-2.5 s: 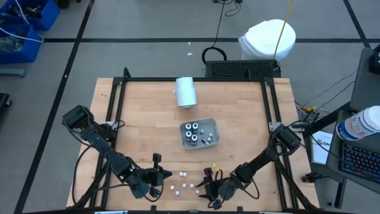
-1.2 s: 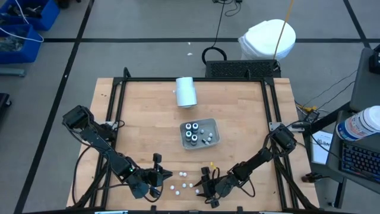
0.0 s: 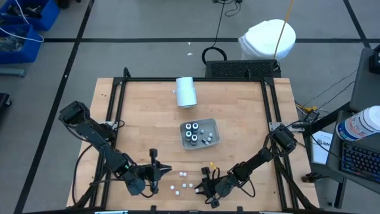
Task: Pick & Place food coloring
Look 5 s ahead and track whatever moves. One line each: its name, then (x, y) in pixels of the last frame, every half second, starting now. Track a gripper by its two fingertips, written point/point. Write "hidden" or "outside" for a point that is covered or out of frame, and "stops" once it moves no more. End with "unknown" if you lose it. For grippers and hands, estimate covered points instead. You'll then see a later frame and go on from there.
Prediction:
robot's right gripper: (196, 192)/(195, 189) (200, 196)/(199, 193) (199, 198)/(197, 191) (202, 199)/(200, 192) (203, 202)/(201, 195) (203, 202)/(201, 196) (206, 206)/(203, 199) stops

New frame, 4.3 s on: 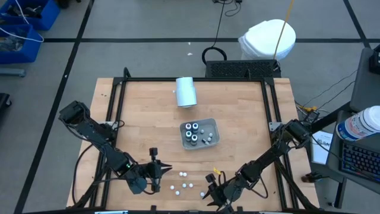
robot's left gripper: (173, 166)/(173, 168) (173, 166)/(174, 168) (178, 161)/(178, 163) (178, 161)/(178, 162) (179, 159)/(179, 161) (181, 156)/(181, 157) (181, 158)/(181, 159) stops
robot's right gripper: (206, 206)/(203, 200) (208, 207)/(204, 201) (208, 207)/(205, 201) (204, 199)/(202, 193) (203, 200)/(201, 194) (202, 196)/(201, 190) (203, 197)/(202, 191) (203, 200)/(201, 192) (202, 202)/(200, 192) (201, 204)/(199, 195) (200, 200)/(199, 191)

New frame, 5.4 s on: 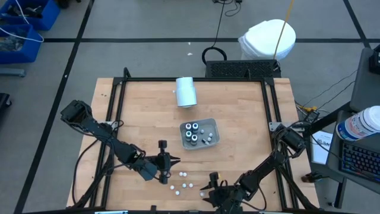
small white-capped food coloring bottle: (202, 194) (201, 194) (201, 194) (201, 193) (201, 193) (201, 193) (201, 193) (201, 193) (200, 193) (204, 177) (207, 149)
robot's right gripper: (202, 199)/(201, 190) (202, 197)/(201, 188) (201, 199)/(199, 190) (200, 198)/(199, 190) (200, 194)/(199, 189) (198, 193)/(198, 193) (200, 196)/(199, 191) (201, 195)/(200, 189) (200, 194)/(200, 191) (199, 195)/(199, 192) (210, 145)/(210, 142)

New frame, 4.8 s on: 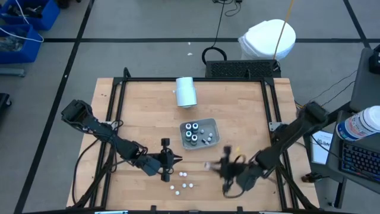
small white-capped food coloring bottle: (207, 166) (207, 130) (207, 126) (207, 125) (207, 125) (208, 126) (210, 127) (213, 128) stops
robot's left gripper: (183, 157)/(183, 159) (183, 157)/(183, 159) (183, 157)/(183, 159) (184, 155)/(184, 157) (184, 155)/(184, 156) (184, 155)/(184, 156) (184, 155)/(184, 156) (184, 157)/(184, 159) (178, 180)/(178, 181) (166, 191)/(166, 192) (174, 187)/(172, 197)
robot's right gripper: (208, 166)/(208, 164) (207, 131)/(207, 129) (205, 128)/(205, 126) (206, 126)/(207, 124) (207, 126)/(207, 124) (207, 128)/(208, 127) (207, 130)/(208, 128) (207, 130)/(208, 125) (229, 166)/(229, 166) (233, 176)/(233, 176) (231, 173)/(231, 173)

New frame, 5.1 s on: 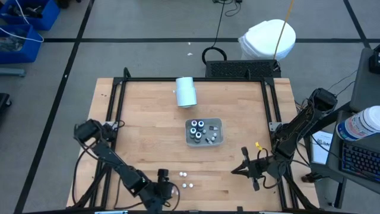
small white-capped food coloring bottle: (172, 187) hidden hidden hidden hidden (184, 177) hidden hidden hidden hidden hidden
robot's left gripper: (174, 186)/(173, 197) (174, 187)/(173, 196) (174, 190)/(173, 197) (175, 189)/(174, 194) (174, 190)/(174, 193) (186, 176)/(186, 180) (204, 149)/(204, 153) (217, 131)/(217, 134) (217, 126)/(216, 129) stops

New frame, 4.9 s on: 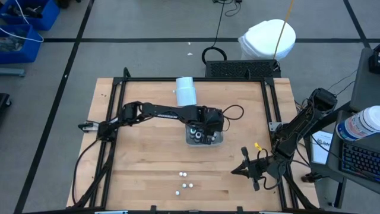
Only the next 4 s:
robot's left gripper: (214, 127)/(214, 130) (215, 128)/(214, 131) (215, 128)/(214, 131) (215, 127)/(214, 131) (215, 128)/(214, 131) (215, 129)/(214, 132) (215, 131)/(214, 134) (215, 128)/(214, 136) (207, 128)/(205, 138)

